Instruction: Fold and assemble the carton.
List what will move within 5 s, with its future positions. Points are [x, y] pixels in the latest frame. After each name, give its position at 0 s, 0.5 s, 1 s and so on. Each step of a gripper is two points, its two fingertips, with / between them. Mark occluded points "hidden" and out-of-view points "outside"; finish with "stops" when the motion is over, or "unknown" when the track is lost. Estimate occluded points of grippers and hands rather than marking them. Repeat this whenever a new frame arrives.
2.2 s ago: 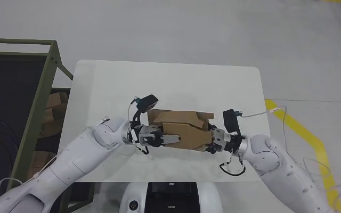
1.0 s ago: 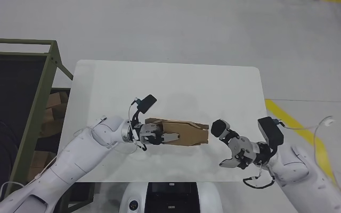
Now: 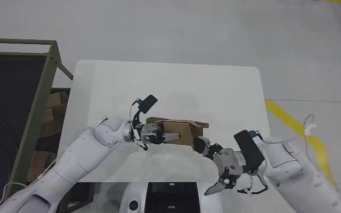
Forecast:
brown cardboard carton: [176, 132] [176, 133] [176, 133] [176, 133] [175, 133] [174, 134] [174, 139] [175, 141] [175, 142] [174, 141] [174, 140]
robot's left gripper: [181, 135]/[181, 136] [181, 136]/[181, 137] [182, 136]/[181, 137] [181, 135]/[180, 135] [180, 136]/[180, 136] [176, 137]/[176, 137] [176, 143]/[176, 143] [176, 146]/[176, 146] [176, 145]/[176, 146] [176, 145]/[176, 145] [175, 142]/[175, 142]
robot's right gripper: [207, 198]/[190, 145] [192, 198]/[181, 144] [178, 192]/[175, 140] [190, 191]/[189, 137] [202, 189]/[212, 136] [192, 173]/[209, 129] [190, 158]/[216, 121] [189, 152]/[216, 117] [184, 155]/[208, 118] [181, 153]/[201, 122] [180, 150]/[193, 128]

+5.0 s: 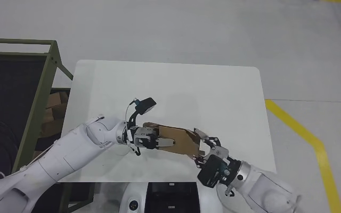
brown cardboard carton: [174, 140] [173, 140] [174, 143] [177, 145] [177, 147] [177, 148] [175, 144] [173, 137] [170, 133] stops
robot's left gripper: [175, 142]/[175, 142] [175, 142]/[175, 142] [177, 147]/[177, 147] [177, 152]/[177, 152] [178, 155]/[177, 155] [178, 156]/[178, 156] [177, 151]/[177, 151] [174, 145]/[173, 145] [171, 140]/[171, 140] [172, 141]/[172, 141] [173, 142]/[173, 142]
robot's right gripper: [180, 150]/[193, 128] [179, 150]/[186, 136] [177, 154]/[182, 141] [179, 161]/[182, 147] [176, 161]/[179, 148] [174, 156]/[177, 145] [176, 156]/[180, 140] [197, 155]/[205, 136] [211, 172]/[226, 130] [203, 167]/[219, 123] [196, 154]/[217, 118]

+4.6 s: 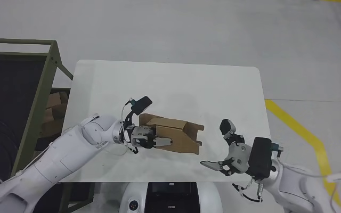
robot's right gripper: [200, 166]/[218, 122] [197, 154]/[218, 118] [199, 148]/[217, 118] [194, 149]/[208, 117] [192, 155]/[200, 120] [193, 149]/[203, 118] [192, 146]/[204, 117] [202, 142]/[205, 121] [197, 139]/[198, 124] [193, 137]/[193, 129] [193, 142]/[192, 133]

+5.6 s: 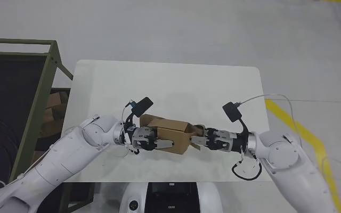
robot's right gripper: [190, 140]/[190, 132] [187, 140]/[187, 134] [183, 143]/[184, 136] [180, 142]/[180, 136] [176, 143]/[177, 137] [177, 143]/[177, 136] [189, 144]/[188, 137] [200, 155]/[199, 130] [204, 160]/[201, 128] [204, 158]/[202, 125] [208, 154]/[207, 122]

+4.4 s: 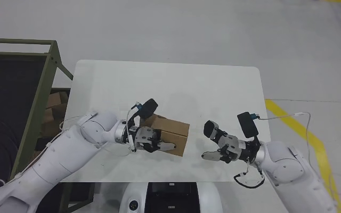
brown cardboard carton: [168, 135] [169, 131] [167, 127] [163, 125] [160, 122] [163, 118] [166, 118] [168, 118] [171, 119] stops
robot's left gripper: [176, 146]/[176, 147] [177, 146]/[176, 146] [175, 142]/[175, 142] [170, 141]/[170, 141] [162, 139]/[162, 140] [165, 132]/[164, 132] [167, 130]/[167, 130] [168, 130]/[168, 130] [170, 124]/[169, 137] [172, 116]/[167, 146] [176, 113]/[169, 150]

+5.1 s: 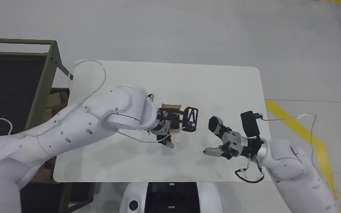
robot's left gripper: [177, 112]/[171, 149] [171, 103]/[170, 143] [153, 97]/[162, 133] [148, 98]/[157, 131] [139, 97]/[154, 122] [132, 104]/[150, 125] [137, 104]/[157, 123] [141, 103]/[161, 121] [143, 103]/[163, 121] stops
robot's right gripper: [204, 154]/[206, 121] [199, 144]/[207, 118] [189, 134]/[208, 117] [189, 134]/[207, 117] [185, 129]/[208, 115] [183, 127]/[207, 114] [181, 123]/[207, 113] [181, 122]/[206, 112] [179, 124]/[204, 113] [177, 125]/[202, 113] [176, 127]/[200, 114]

